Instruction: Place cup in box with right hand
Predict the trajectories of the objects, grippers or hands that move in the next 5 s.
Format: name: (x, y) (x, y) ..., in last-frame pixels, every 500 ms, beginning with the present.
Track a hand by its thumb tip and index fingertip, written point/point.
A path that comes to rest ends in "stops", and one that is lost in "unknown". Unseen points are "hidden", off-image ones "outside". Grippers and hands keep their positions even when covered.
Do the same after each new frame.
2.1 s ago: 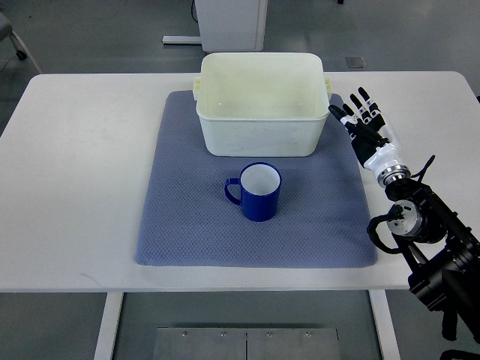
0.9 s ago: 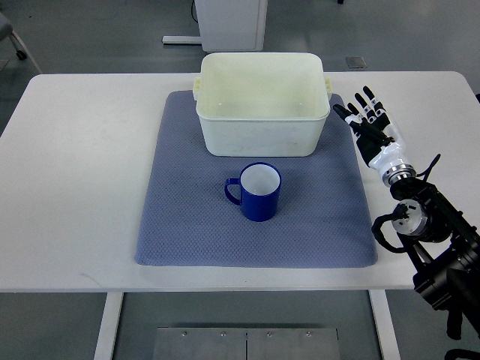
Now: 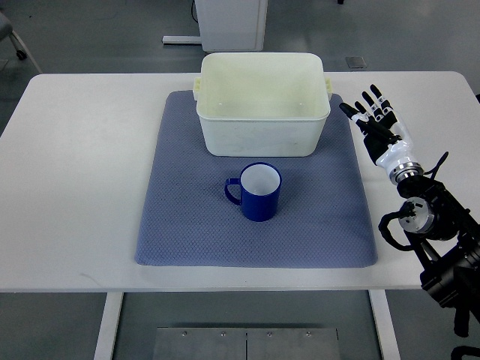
right robot hand: (341, 105)/(372, 85) (357, 79)/(391, 57) (362, 53)/(386, 2) (324, 112)/(334, 52) (290, 164)/(289, 96) (279, 177)/(277, 110) (268, 182)/(267, 117) (248, 181)/(255, 117) (241, 187)/(252, 121) (239, 202)/(251, 137) (237, 207)/(246, 150)

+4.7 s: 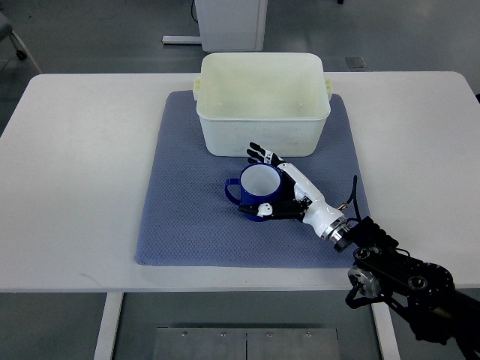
blue mug: (258, 192) (255, 191) (265, 176) (288, 151) (318, 102) (306, 54) (287, 58) (278, 67) (285, 103) (288, 126) (286, 129)
right robot hand: (239, 209)/(251, 144) (236, 206)/(243, 154) (247, 189)/(250, 144) (270, 163)/(271, 122) (297, 116)/(299, 69) (283, 65)/(288, 19) (263, 66)/(271, 29) (257, 75)/(263, 41) (254, 85)/(272, 32) (271, 84)/(299, 21) (317, 72)/(350, 17)

